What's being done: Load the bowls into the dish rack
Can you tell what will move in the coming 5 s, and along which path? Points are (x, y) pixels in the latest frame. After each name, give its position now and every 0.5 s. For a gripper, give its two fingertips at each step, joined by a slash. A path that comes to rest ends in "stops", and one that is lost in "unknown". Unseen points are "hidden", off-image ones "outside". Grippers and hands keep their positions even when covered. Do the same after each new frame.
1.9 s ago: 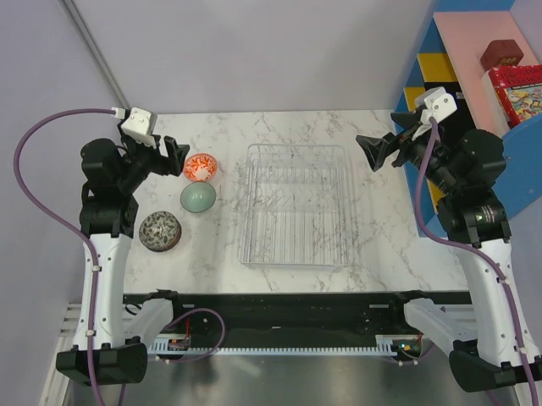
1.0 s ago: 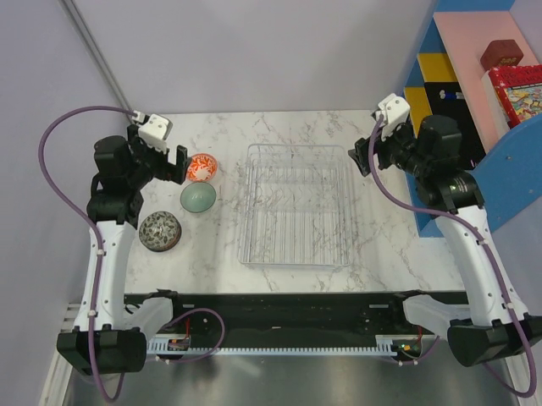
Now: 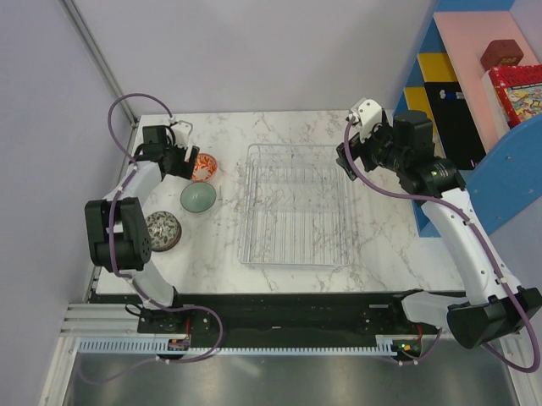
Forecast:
orange patterned bowl: (201, 167) (201, 167) (201, 165) (203, 164) (208, 155) (222, 149) (253, 152) (270, 158) (277, 160) (279, 161) (282, 163)
robot's left gripper: (170, 162)/(192, 170) (177, 157)/(193, 162) (188, 160)/(192, 161) (190, 159)/(193, 160) (196, 142)/(196, 142) (210, 137)/(210, 137) (246, 139)/(246, 139) (265, 145)/(265, 145) (272, 146)/(272, 146) (274, 148)/(274, 148) (277, 149)/(277, 149)
robot's right gripper: (338, 160)/(362, 137) (337, 160)/(361, 137) (336, 162)/(360, 138) (336, 162)/(360, 139) (325, 154)/(350, 137) (312, 155)/(335, 143) (294, 162)/(307, 158) (293, 160)/(299, 162) (293, 160)/(297, 165) stops

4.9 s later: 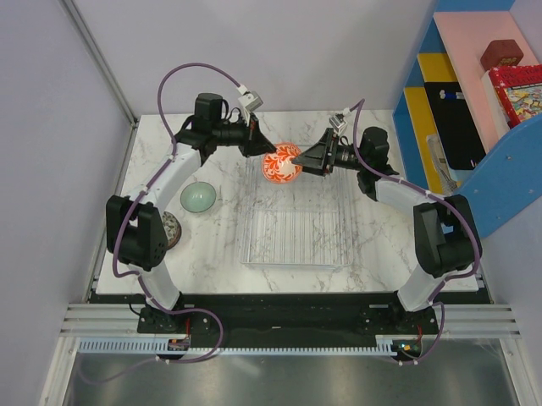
orange patterned bowl: (282, 163) (282, 163) (283, 163) (283, 166) (296, 162) (315, 159) (327, 162) hidden hidden hidden (316, 187)
robot's left gripper: (277, 149)/(277, 149) (277, 149)/(277, 149) (277, 148)/(277, 148) (276, 144)/(280, 150) (233, 134)/(248, 144) (195, 148)/(215, 154) (195, 156)/(215, 162) stops
robot's right gripper: (293, 162)/(296, 168) (292, 164)/(294, 171) (289, 166)/(291, 172) (289, 167)/(292, 173) (294, 169)/(306, 173) (319, 154)/(340, 150) (319, 170)/(339, 157) (319, 174)/(341, 164) (314, 186)/(336, 178) (309, 190)/(329, 181) (306, 194)/(327, 183)

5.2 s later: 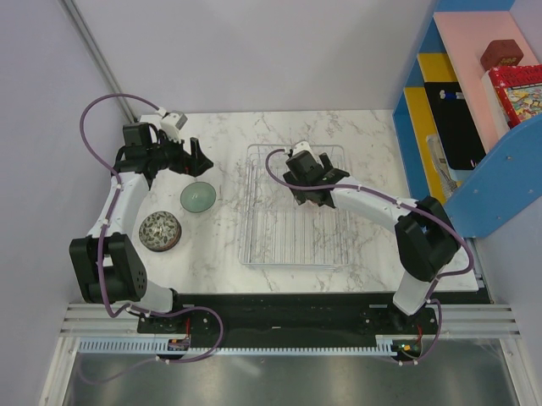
pale green bowl: (198, 197) (198, 197) (198, 197) (198, 197) (202, 194) (214, 185) (244, 164) (253, 164) (261, 163) stops
robot's left gripper: (192, 156)/(212, 163) (185, 161)/(207, 166) (181, 171)/(202, 177) (184, 182)/(201, 189) (193, 190)/(194, 190) (205, 178)/(205, 178) (241, 150)/(241, 150) (252, 152)/(252, 152) (261, 151)/(261, 151) stops
robot's right gripper: (305, 193)/(329, 180) (303, 190)/(327, 175) (299, 186)/(324, 169) (299, 186)/(323, 169) (298, 184)/(322, 166) (296, 175)/(321, 157) (286, 151)/(308, 139) (276, 159)/(287, 160) (273, 160)/(282, 162) (272, 160)/(280, 164) (272, 158)/(281, 159)

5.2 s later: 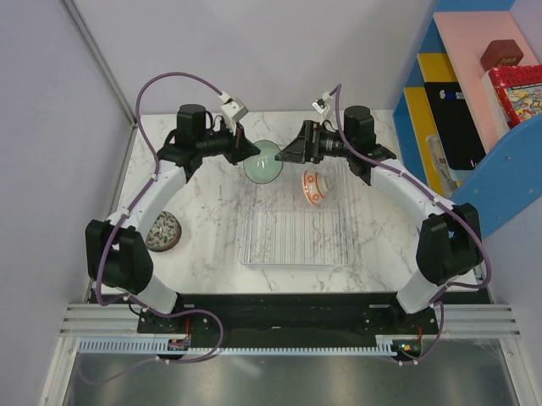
pale green bowl: (263, 162) (263, 162) (264, 162) (265, 161) (266, 161) (267, 161) (275, 163) (285, 156) hidden hidden hidden
robot's left gripper: (260, 150)/(260, 150) (259, 150)/(259, 150) (262, 149)/(262, 149) (263, 149)/(263, 149) (263, 148)/(263, 148) (261, 145)/(265, 149) (234, 140)/(253, 156) (188, 162)/(211, 172) (163, 173)/(190, 180) (160, 176)/(186, 181) (157, 175)/(184, 180)
robot's right gripper: (276, 157)/(287, 157) (278, 153)/(286, 155) (269, 164)/(276, 167) (266, 164)/(272, 167) (272, 160)/(276, 164) (273, 160)/(276, 163) (279, 162)/(291, 165) (276, 156)/(298, 154) (264, 169)/(288, 162) (264, 178)/(286, 169) (260, 186)/(281, 176)

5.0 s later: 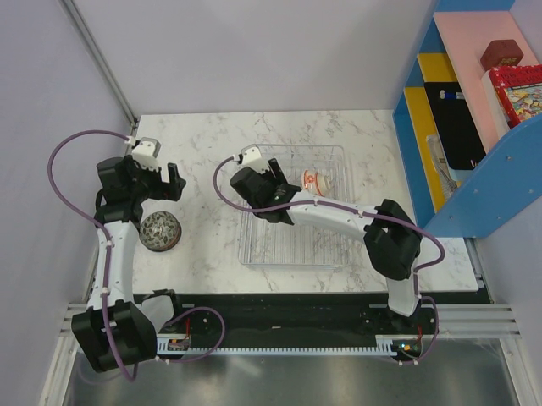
robot's left gripper: (157, 175)/(184, 180) (156, 175)/(183, 180) (157, 174)/(184, 180) (156, 174)/(183, 180) (155, 174)/(183, 180) (137, 181)/(167, 189) (141, 202)/(163, 220) (132, 206)/(151, 223) (139, 211)/(153, 224) (147, 218)/(154, 225) (149, 217)/(149, 217)
robot's right gripper: (260, 186)/(281, 177) (260, 185)/(280, 176) (258, 186)/(278, 177) (255, 186)/(278, 175) (252, 182)/(277, 170) (261, 156)/(287, 138) (271, 159)/(297, 137) (272, 159)/(298, 137) (273, 160)/(298, 138) (272, 164)/(296, 142) (270, 163)/(294, 141)

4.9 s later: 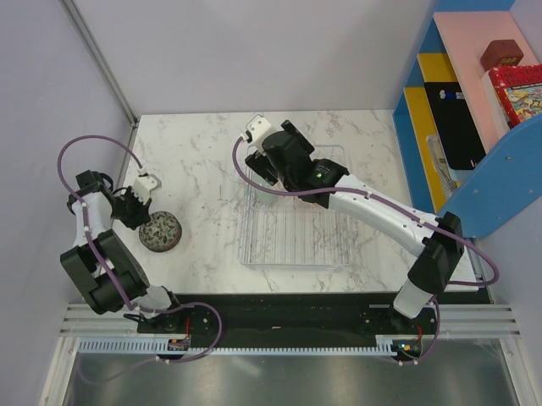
dark floral bowl: (160, 231) (159, 230) (161, 227) (161, 211) (192, 207) (215, 205) (228, 201) (237, 198) stops
robot's left gripper: (149, 218)/(149, 219) (149, 216)/(149, 216) (150, 211)/(150, 211) (148, 198)/(148, 198) (182, 188)/(182, 188) (213, 181)/(213, 181) (230, 180)/(230, 180) (234, 178)/(234, 178) stops
robot's right gripper: (271, 163)/(294, 141) (270, 163)/(293, 141) (269, 165)/(293, 142) (267, 165)/(291, 143) (256, 168)/(279, 148) (253, 191)/(265, 179) (250, 191)/(259, 184) (250, 193)/(258, 188) (249, 196)/(256, 193) (247, 196)/(252, 194) (248, 200)/(251, 199)

